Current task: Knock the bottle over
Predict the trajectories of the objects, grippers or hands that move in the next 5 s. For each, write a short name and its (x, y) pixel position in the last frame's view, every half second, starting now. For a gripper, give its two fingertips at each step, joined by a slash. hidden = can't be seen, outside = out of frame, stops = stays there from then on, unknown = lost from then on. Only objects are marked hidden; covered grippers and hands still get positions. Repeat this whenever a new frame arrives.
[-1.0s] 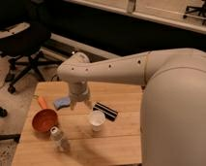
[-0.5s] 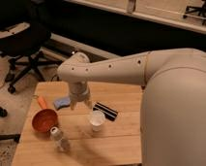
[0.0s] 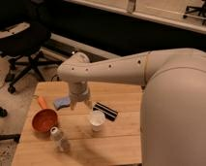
clear plastic bottle: (60, 140) (60, 140) (60, 140) (60, 140) (60, 140) (60, 140) (60, 140) (60, 140) (60, 140) (60, 139) (64, 133)
robot's right gripper: (72, 108)/(92, 106) (72, 108)/(92, 106) (72, 108)/(92, 106) (72, 108)/(92, 106) (72, 108)/(92, 106) (72, 108)/(92, 106) (67, 108)/(88, 105) (41, 126)/(64, 117) (30, 142)/(38, 137) (44, 147)/(45, 146) (56, 138)/(58, 137)

